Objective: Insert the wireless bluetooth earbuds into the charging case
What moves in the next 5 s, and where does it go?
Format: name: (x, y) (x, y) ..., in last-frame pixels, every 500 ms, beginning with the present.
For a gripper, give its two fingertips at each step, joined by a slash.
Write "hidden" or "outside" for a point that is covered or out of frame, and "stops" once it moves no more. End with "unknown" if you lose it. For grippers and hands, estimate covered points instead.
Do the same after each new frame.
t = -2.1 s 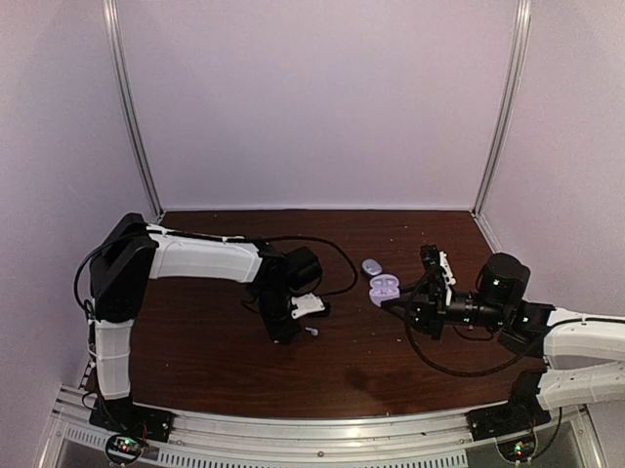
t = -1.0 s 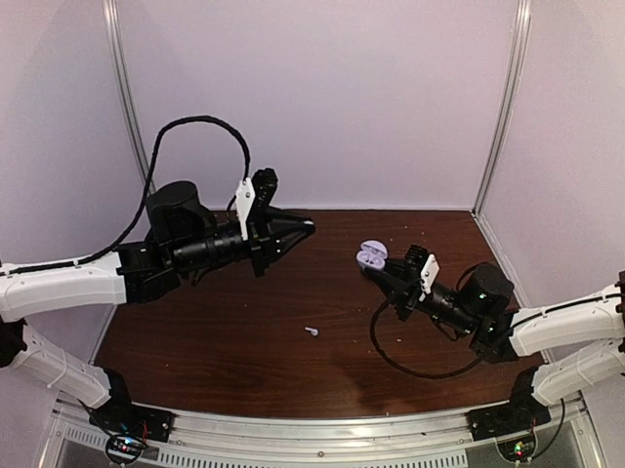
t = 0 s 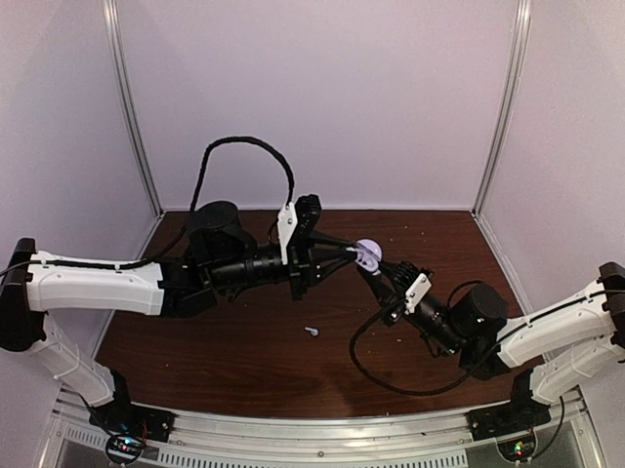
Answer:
lilac charging case: (367, 256) (369, 256) (371, 254) (371, 255) (371, 255) (372, 252) (374, 250) (375, 252) (368, 270) (359, 292) (358, 299)
first lilac earbud: (353, 250) (360, 245) (363, 248) (364, 246) (365, 248) (366, 246) (367, 244) (369, 248) (362, 268) (354, 290) (355, 297)
robot's left gripper: (353, 247)/(355, 254) (361, 242)/(363, 249) (363, 245)/(366, 252) (364, 243)/(366, 250) (366, 246)/(368, 252) (365, 242)/(369, 252) (361, 236)/(370, 253) (350, 249)/(361, 274) (335, 263)/(338, 280) (344, 272)/(345, 283) (349, 290)/(349, 299)
robot's right gripper: (359, 268)/(367, 258) (359, 268)/(368, 259) (361, 266)/(370, 257) (361, 266)/(369, 257) (360, 266)/(369, 258) (362, 263)/(371, 255) (364, 261)/(373, 253) (365, 265)/(374, 256) (363, 283)/(369, 273) (356, 308)/(359, 298) (355, 313)/(359, 303)

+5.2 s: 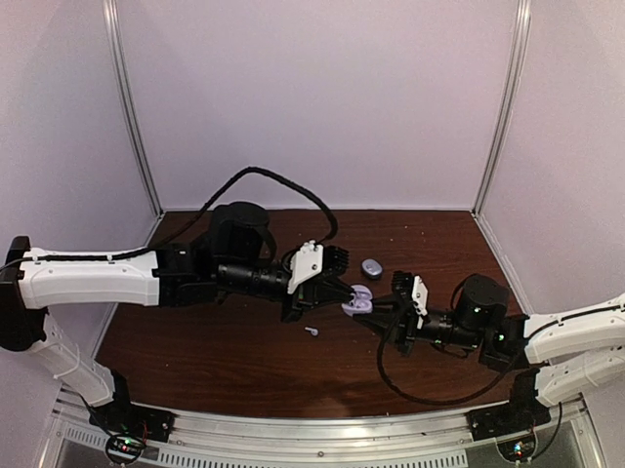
lilac charging case: (357, 301) (358, 305) (357, 304) (358, 300) (376, 285) (398, 277) (409, 274) (417, 272) (415, 273) (408, 274) (397, 255)
first lilac earbud: (355, 300) (357, 304) (356, 303) (359, 300) (382, 286) (403, 278) (414, 276) (423, 274) (421, 274) (414, 275) (402, 256)
second lilac earbud: (312, 331) (312, 331) (312, 331) (312, 331) (312, 331) (312, 331) hidden hidden hidden (315, 278) (311, 220)
robot's left gripper: (352, 293)/(352, 299) (351, 301)/(351, 305) (355, 309)/(355, 313) (339, 279)/(339, 293) (311, 254)/(317, 271) (308, 311)/(310, 324) (312, 325)/(311, 339) (315, 327)/(313, 338) (315, 330)/(314, 335) (313, 287)/(314, 292) (310, 216)/(313, 222)
robot's right gripper: (354, 317)/(357, 307) (355, 320)/(358, 309) (352, 326)/(354, 316) (355, 314)/(357, 303) (374, 295)/(378, 287) (397, 287)/(400, 281) (409, 282)/(412, 276) (412, 284)/(415, 279) (413, 285)/(417, 279) (403, 286)/(407, 280) (391, 268)/(395, 261)

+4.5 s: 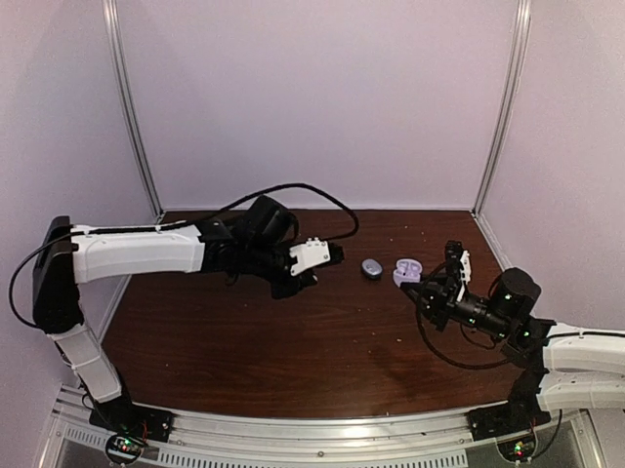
lilac charging case: (407, 274) (395, 253) (367, 235) (355, 238) (354, 235) (354, 235) (353, 237) (353, 237) (355, 236) stops
first lilac earbud: (413, 275) (400, 254) (371, 237) hidden hidden hidden hidden hidden hidden hidden hidden
second lilac earbud: (315, 278) (311, 219) (322, 213) (337, 225) (346, 233) stops
robot's left gripper: (313, 279)/(314, 285) (311, 215)/(313, 221) (322, 211)/(325, 217) (337, 222)/(340, 229) (347, 233)/(350, 239) (346, 230)/(349, 236) (345, 227)/(348, 233) (346, 229)/(349, 234) (347, 228)/(350, 234) (347, 230)/(351, 235) (346, 234)/(349, 239)
robot's right gripper: (402, 285)/(406, 279) (390, 267)/(394, 260) (358, 247)/(365, 241) (346, 254)/(354, 247) (344, 247)/(353, 240) (342, 250)/(351, 243) (341, 250)/(350, 243) (341, 250)/(350, 244) (343, 249)/(353, 243) stops

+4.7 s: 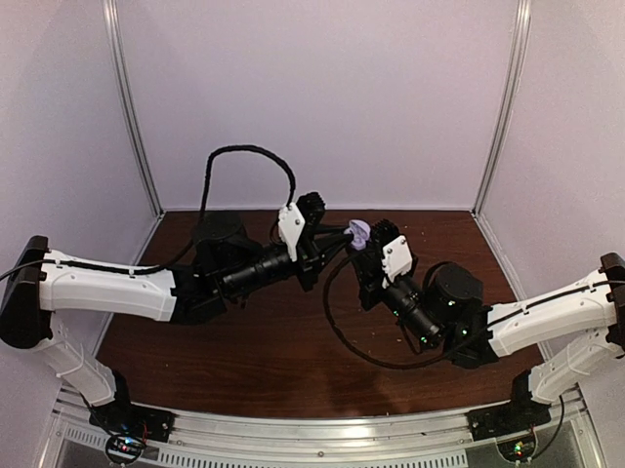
lilac charging case: (358, 235) (360, 233) (361, 231) (359, 234) (362, 227) (356, 241) (343, 286) (340, 296) stops
first lilac earbud: hidden hidden hidden hidden (364, 227) (361, 246) (351, 289) (348, 298) stops
second lilac earbud: (349, 231) (351, 230) (353, 229) (349, 232) (352, 227) (347, 243) (334, 289) (332, 298) stops
robot's left gripper: (346, 230)/(350, 235) (346, 233)/(350, 238) (350, 230)/(355, 237) (346, 225)/(358, 241) (336, 230)/(354, 260) (305, 220)/(327, 269) (315, 241)/(323, 295) (334, 260)/(335, 308) (342, 263)/(343, 307) (345, 268)/(346, 307) (345, 271)/(346, 308)
robot's right gripper: (347, 249)/(357, 243) (346, 247)/(356, 241) (350, 245)/(359, 239) (349, 247)/(359, 241) (349, 245)/(358, 239) (349, 253)/(356, 245) (341, 303)/(343, 292) (339, 314)/(340, 303) stops

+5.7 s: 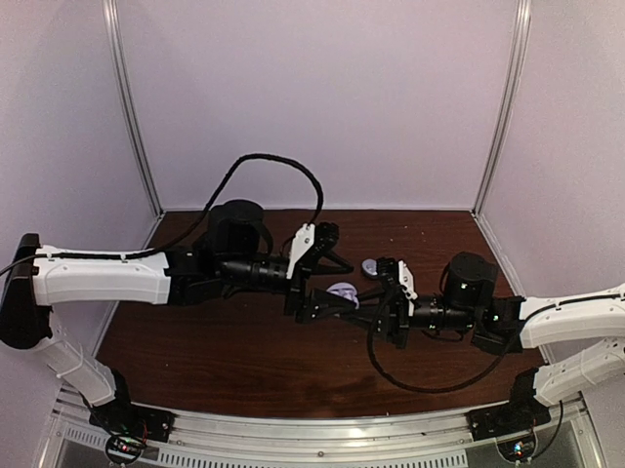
lilac charging case: (343, 298) (345, 295) (351, 290) (355, 289) (356, 288) (356, 287) (356, 287) (356, 290) (356, 294) (356, 295) (356, 299)
first lilac earbud: (350, 300) (352, 296) (358, 290) (361, 289) (362, 288) (363, 286) (363, 286) (363, 289) (362, 292) (362, 293) hidden
second lilac earbud: (335, 298) (337, 295) (343, 291) (347, 290) (348, 288) (349, 286) (350, 286) (350, 289) (350, 292) hidden hidden
robot's left gripper: (351, 268)/(354, 304) (344, 264)/(345, 310) (326, 255)/(331, 301) (337, 277)/(336, 318) (349, 285)/(347, 329) (349, 288)/(347, 334) (345, 287)/(343, 334) (351, 278)/(349, 330) (358, 276)/(355, 323) (359, 273)/(356, 325) (364, 286)/(360, 323)
robot's right gripper: (340, 317)/(342, 307) (343, 314)/(344, 304) (350, 306)/(352, 296) (353, 304)/(354, 294) (353, 304)/(353, 295) (354, 299)/(354, 290) (355, 300)/(355, 293) (355, 306)/(354, 298) (355, 309)/(354, 301) stops

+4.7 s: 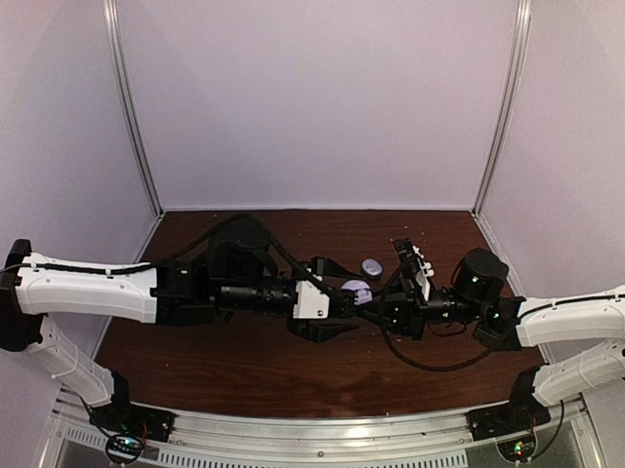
lilac charging case: (356, 295) (356, 303) (356, 301) (356, 300) (356, 301) (355, 305) (353, 309) (354, 292) (348, 275) (340, 278) (336, 284)
robot's left gripper: (361, 280)/(357, 326) (366, 291)/(362, 323) (366, 285)/(360, 332) (363, 284)/(359, 320) (362, 286)/(359, 317) (360, 292)/(356, 322) (360, 293)/(356, 323) (331, 272)/(335, 326) (297, 239)/(322, 287) (291, 241)/(318, 286) (285, 241)/(314, 283)
robot's right gripper: (355, 310)/(353, 303) (355, 314)/(354, 307) (355, 312)/(354, 305) (356, 311)/(355, 304) (356, 312)/(354, 305) (359, 311)/(355, 298) (356, 308)/(354, 302) (361, 285)/(362, 280) (350, 271)/(354, 270) (337, 273)/(342, 272) (335, 278)/(344, 277)

